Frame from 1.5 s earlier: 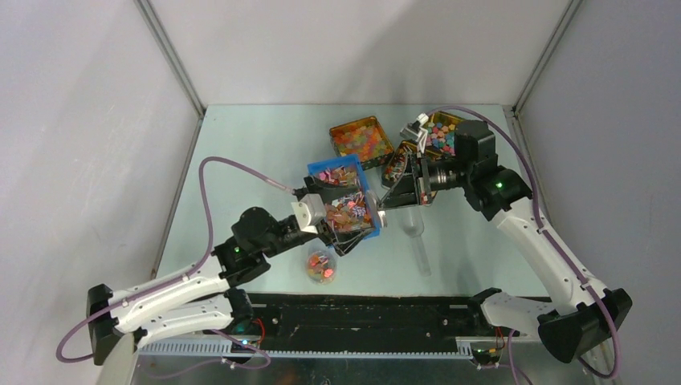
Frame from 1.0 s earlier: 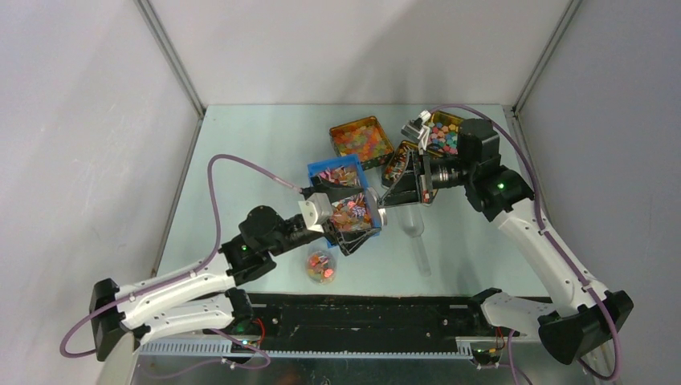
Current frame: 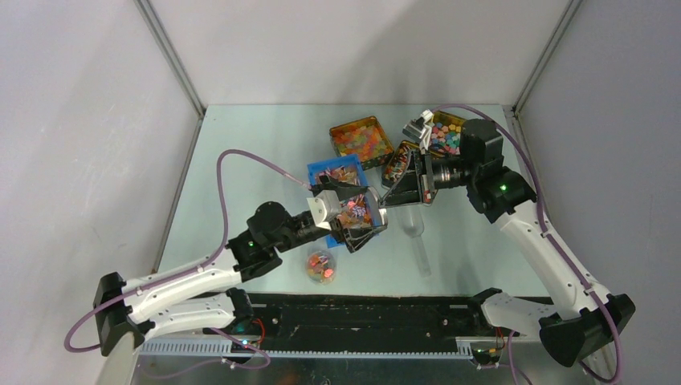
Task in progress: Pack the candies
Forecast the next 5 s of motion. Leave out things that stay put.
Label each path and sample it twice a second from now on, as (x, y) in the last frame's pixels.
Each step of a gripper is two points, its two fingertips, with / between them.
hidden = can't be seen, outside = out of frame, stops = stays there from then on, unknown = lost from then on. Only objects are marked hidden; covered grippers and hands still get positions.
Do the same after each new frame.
round silver lid: (377, 207) (358, 220) (340, 232) (323, 244) (323, 253) (322, 261) stops
robot's left gripper: (371, 189)/(386, 224) (370, 193)/(384, 225) (349, 207)/(364, 237) (317, 233)/(334, 257) (311, 245)/(332, 264) (310, 248)/(330, 268) (310, 253)/(329, 272) stops
robot's right gripper: (378, 203)/(378, 203) (378, 204)/(379, 204) (382, 206)/(390, 207) (385, 217)/(402, 217) (389, 225)/(409, 225) (391, 236)/(413, 235) (389, 238)/(412, 237) (389, 239)/(411, 238) stops

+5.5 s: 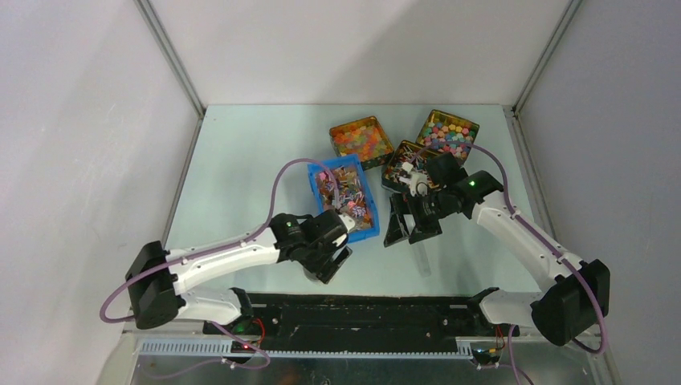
clear jar of candies: (318, 266) (317, 266) (320, 266) (322, 266) (327, 265) (344, 264) (353, 265) stops
round silver lid: (317, 265) (316, 266) (320, 264) (322, 263) (327, 263) (344, 261) (353, 263) stops
robot's left gripper: (309, 258)/(329, 276) (307, 259)/(328, 276) (310, 257)/(331, 275) (311, 257)/(332, 275) (319, 257)/(338, 275) (337, 255)/(355, 274) (345, 254)/(365, 277) (345, 240)/(367, 264) (308, 225)/(337, 238) (286, 250)/(310, 243) (315, 274)/(336, 265)
robot's right gripper: (386, 244)/(408, 241) (385, 245)/(408, 242) (385, 245)/(408, 242) (384, 247)/(408, 243) (385, 249)/(408, 245) (393, 246)/(418, 245) (399, 245)/(424, 245) (400, 245)/(425, 246) (393, 250)/(418, 249) (375, 259)/(398, 259) (372, 261)/(393, 266)

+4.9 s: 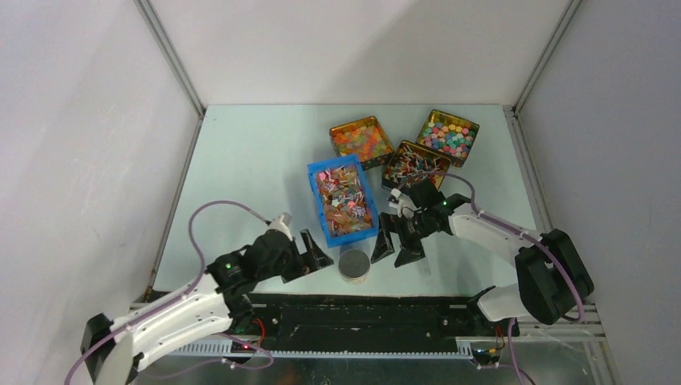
clear jar of candies: (354, 266) (354, 266) (354, 266) (355, 266) (356, 265) (365, 265) (375, 265) stops
round silver lid: (354, 264) (354, 264) (354, 264) (355, 263) (356, 262) (365, 262) (375, 263) stops
blue bin of wrapped candies: (344, 200) (344, 200) (344, 200) (344, 200) (344, 200) (349, 198) (355, 195) stops
robot's left gripper: (309, 270)/(332, 261) (327, 273)/(345, 263) (329, 277)/(345, 268) (334, 273)/(347, 266) (340, 269)/(347, 265) (349, 269)/(357, 266) (364, 269)/(376, 266) (340, 260)/(363, 259) (311, 234)/(332, 247) (328, 236)/(344, 264) (351, 255)/(361, 284)
robot's right gripper: (372, 261)/(394, 264) (369, 262)/(389, 268) (368, 262)/(384, 267) (371, 262)/(377, 265) (372, 262)/(377, 265) (378, 260)/(397, 266) (386, 259)/(409, 262) (384, 255)/(407, 257) (385, 253)/(409, 254) (392, 251)/(416, 252) (400, 246)/(424, 249)

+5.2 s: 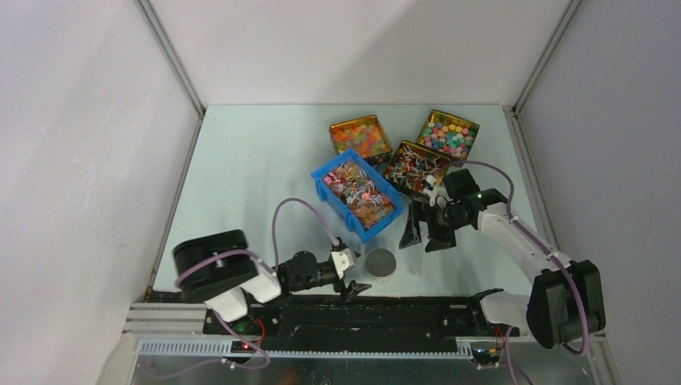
clear jar of candies: (380, 265) (382, 265) (382, 265) (382, 264) (381, 261) (378, 253) (364, 255) (354, 263) (352, 271) stops
round silver lid: (380, 263) (382, 264) (382, 264) (382, 262) (382, 259) (379, 250) (365, 251) (355, 260) (352, 269) stops
robot's left gripper: (362, 254)/(372, 283) (379, 251)/(390, 280) (378, 254)/(389, 282) (377, 254)/(389, 280) (377, 255)/(387, 278) (375, 241)/(386, 267) (359, 246)/(369, 273) (348, 254)/(354, 284) (350, 260)/(351, 293) stops
robot's right gripper: (401, 245)/(425, 249) (404, 243)/(427, 248) (404, 242)/(427, 247) (404, 241)/(427, 247) (404, 237)/(427, 243) (402, 216)/(425, 218) (399, 212)/(417, 203) (392, 246)/(399, 216) (383, 279)/(378, 240) (367, 295)/(358, 252) (363, 293)/(355, 250)

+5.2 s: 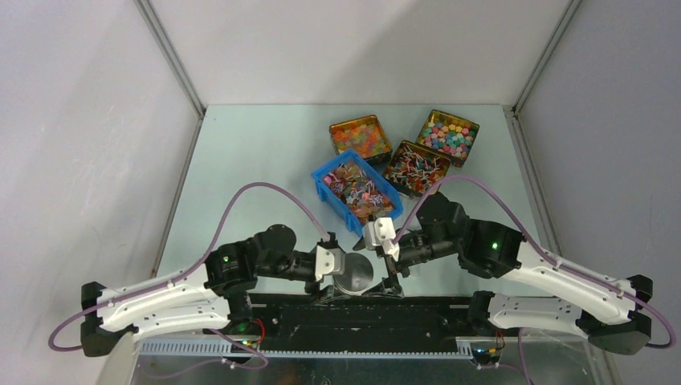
clear jar of candies: (353, 273) (353, 273) (353, 273) (351, 271) (349, 260) (349, 254) (348, 258) (350, 267) (356, 278) (359, 283) (359, 283)
round silver lid: (353, 272) (353, 272) (353, 272) (352, 269) (350, 256) (349, 250) (349, 255) (351, 265) (357, 276) (360, 281) (360, 281)
robot's left gripper: (351, 261)/(351, 295) (351, 261)/(351, 295) (352, 262)/(351, 295) (350, 259)/(350, 292) (346, 246)/(352, 278) (346, 239)/(355, 270) (346, 240)/(354, 272) (348, 257)/(351, 290) (357, 272)/(354, 304) stops
robot's right gripper: (361, 293)/(353, 250) (358, 294)/(350, 252) (356, 292)/(349, 252) (354, 288)/(349, 251) (349, 274)/(351, 239) (347, 267)/(355, 231) (353, 271)/(360, 233) (382, 282)/(380, 242) (376, 295)/(364, 255) (369, 299)/(357, 261) (366, 300)/(354, 259)

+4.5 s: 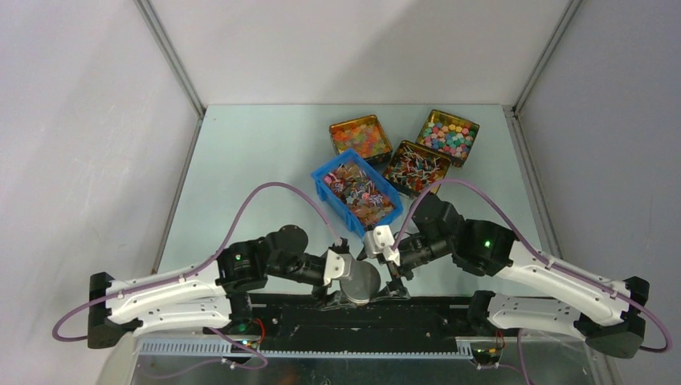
clear jar of candies: (359, 283) (359, 283) (358, 282) (357, 275) (357, 269) (353, 260) (351, 256) (351, 265) (357, 278) stops
round silver lid: (360, 281) (360, 281) (359, 280) (358, 273) (358, 266) (354, 257) (352, 254) (352, 263) (358, 276) stops
robot's left gripper: (361, 271)/(357, 304) (361, 270)/(357, 304) (360, 269)/(357, 303) (357, 261)/(358, 294) (355, 250)/(361, 281) (351, 243)/(359, 274) (348, 243)/(356, 274) (350, 252)/(354, 285) (358, 267)/(357, 300) stops
robot's right gripper: (369, 298)/(357, 261) (366, 301)/(354, 260) (364, 296)/(354, 261) (361, 290)/(355, 254) (354, 279)/(357, 245) (352, 274)/(360, 235) (361, 279)/(365, 239) (374, 278)/(375, 237) (374, 293)/(363, 251) (367, 298)/(355, 261) (366, 296)/(355, 261)

